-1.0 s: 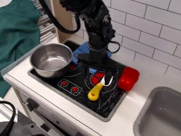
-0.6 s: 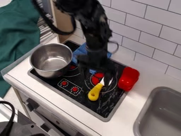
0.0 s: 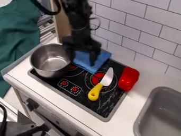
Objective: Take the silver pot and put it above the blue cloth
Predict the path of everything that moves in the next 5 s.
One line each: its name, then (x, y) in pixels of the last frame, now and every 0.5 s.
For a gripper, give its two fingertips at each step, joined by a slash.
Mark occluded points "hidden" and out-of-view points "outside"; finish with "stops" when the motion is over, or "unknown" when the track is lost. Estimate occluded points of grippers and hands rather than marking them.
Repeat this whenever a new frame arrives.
silver pot: (51, 60) (51, 61) (48, 64) (46, 67) (59, 62) (76, 56) (86, 53) (87, 52) (87, 51) (89, 53) (91, 54)
black robot gripper: (71, 60)/(92, 66) (56, 63)/(74, 65) (58, 66)/(71, 67) (60, 68)/(68, 69) (74, 65)/(81, 66) (92, 60)/(99, 62) (103, 57)/(109, 59) (102, 55)/(108, 58) (101, 54)/(107, 58) (100, 56)/(111, 59) (97, 56)/(115, 59)

